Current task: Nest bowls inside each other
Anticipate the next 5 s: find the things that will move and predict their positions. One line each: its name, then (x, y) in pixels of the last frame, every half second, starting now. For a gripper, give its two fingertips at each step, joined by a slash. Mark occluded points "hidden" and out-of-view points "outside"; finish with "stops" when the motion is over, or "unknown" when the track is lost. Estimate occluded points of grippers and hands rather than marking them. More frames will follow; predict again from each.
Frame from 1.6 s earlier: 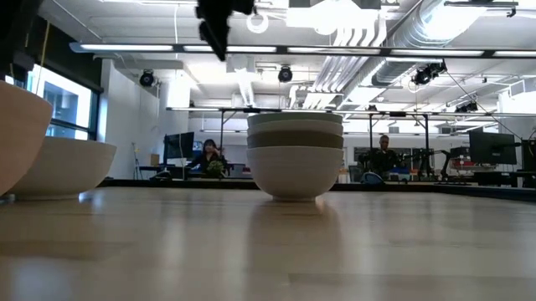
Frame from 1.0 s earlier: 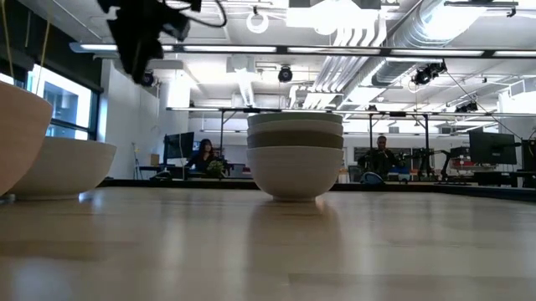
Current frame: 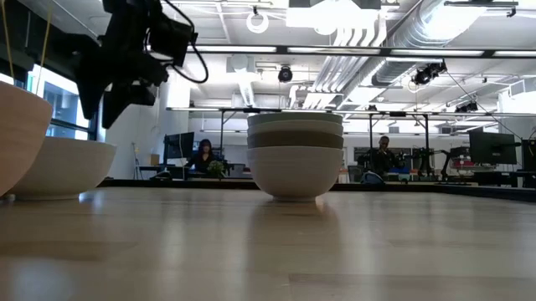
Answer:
cream bowl: (52, 167) (52, 167) (52, 167) (62, 160) (89, 140) (166, 73) (231, 73) (263, 72) (286, 70) (296, 85) (291, 110)
robot's left gripper: (106, 128)/(89, 120) (112, 145)/(98, 140) (108, 160)/(94, 156) (104, 163)/(103, 162) (114, 142)/(114, 141) (175, 87)/(175, 87) (231, 89)/(231, 89) (260, 88)/(260, 88) (278, 84)/(278, 84) (280, 87)/(280, 87) (274, 114)/(274, 114)

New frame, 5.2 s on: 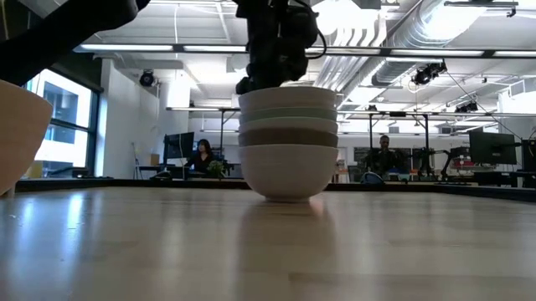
robot's left gripper: (269, 116)/(269, 116) (266, 117)/(266, 117) (271, 122)/(272, 121) (269, 120)/(276, 111) (259, 95)/(265, 86) (256, 31)/(254, 11) (202, 26)/(191, 3) (149, 40)/(132, 17) (149, 44)/(132, 20) (156, 42)/(139, 18) (155, 40)/(139, 16)

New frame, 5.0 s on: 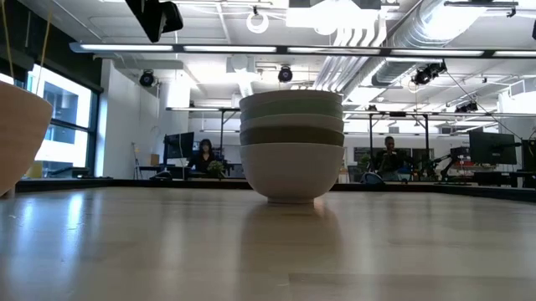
black bowl: hidden hidden hidden hidden hidden (459, 7) (399, 18) (339, 28) (319, 36) (306, 46) (296, 57)
robot's left gripper: (155, 40)/(139, 16) (155, 39)/(140, 14) (155, 40)/(141, 14) (155, 40)/(141, 14) (155, 43)/(140, 19) (147, 52)/(131, 35) (151, 53)/(134, 37) (152, 53)/(135, 37) (152, 53)/(135, 37) (154, 52)/(137, 37) (150, 43)/(133, 26)
robot's right gripper: outside outside outside outside outside (529, 8)/(529, 8) (411, 13)/(411, 13) (377, 45)/(377, 45) (357, 54)/(357, 54) (336, 55)/(336, 55) (329, 70)/(329, 70)

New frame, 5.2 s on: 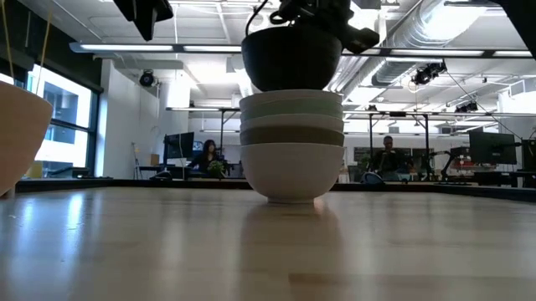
black bowl: (291, 62) (301, 81) (296, 88) (299, 97) (293, 102) (288, 103) stops
robot's left gripper: (149, 40)/(132, 23) (149, 40)/(133, 23) (154, 39)/(139, 21) (155, 39)/(140, 21) (154, 39)/(139, 21) (154, 39)/(139, 21) (152, 39)/(138, 21) (86, 62)/(56, 35) (81, 49)/(42, 9) (61, 81)/(12, 53) (60, 99)/(9, 75)
robot's right gripper: (328, 72)/(328, 72) (332, 79)/(332, 79) (335, 92)/(335, 92) (330, 93)/(330, 93) (326, 107)/(326, 107) (321, 102)/(325, 104) (309, 94)/(323, 102) (312, 56)/(322, 66) (304, 5)/(311, 19) outside outside

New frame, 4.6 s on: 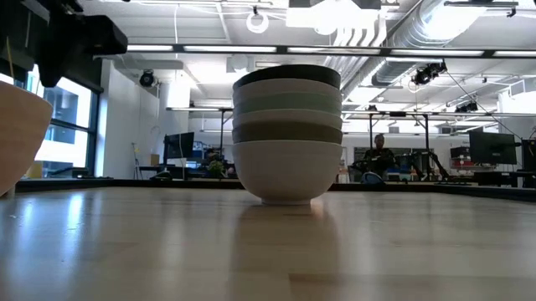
peach bowl: (0, 140) (0, 140) (0, 140) (2, 140) (10, 137) (18, 134) (122, 67) (171, 45) (201, 30) (238, 30) (267, 29)
robot's left gripper: (51, 86)/outside (64, 98)/(16, 74) (46, 136)/outside (46, 139)/(14, 131) (44, 135)/(43, 135) (70, 132)/(70, 132) (145, 97)/(144, 97) (176, 65)/(176, 65) (194, 48)/(195, 48) (229, 51)/(229, 51) (256, 50)/(256, 50)

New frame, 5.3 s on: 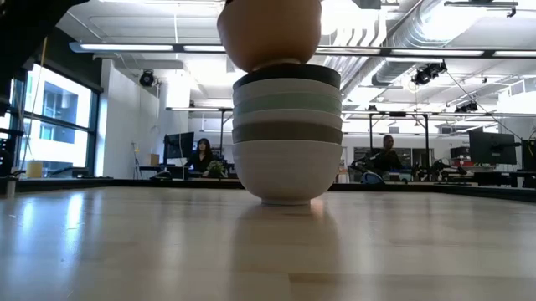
peach bowl: (270, 32) (278, 40) (282, 61) (283, 82) (286, 88) stops
robot's left gripper: (257, 52)/(257, 52) (261, 54)/(261, 54) (266, 74)/(266, 74) (269, 86)/(269, 86) (272, 96)/(272, 96) (271, 97)/(273, 93) (264, 90)/(269, 81) (259, 53)/(260, 41) outside outside outside

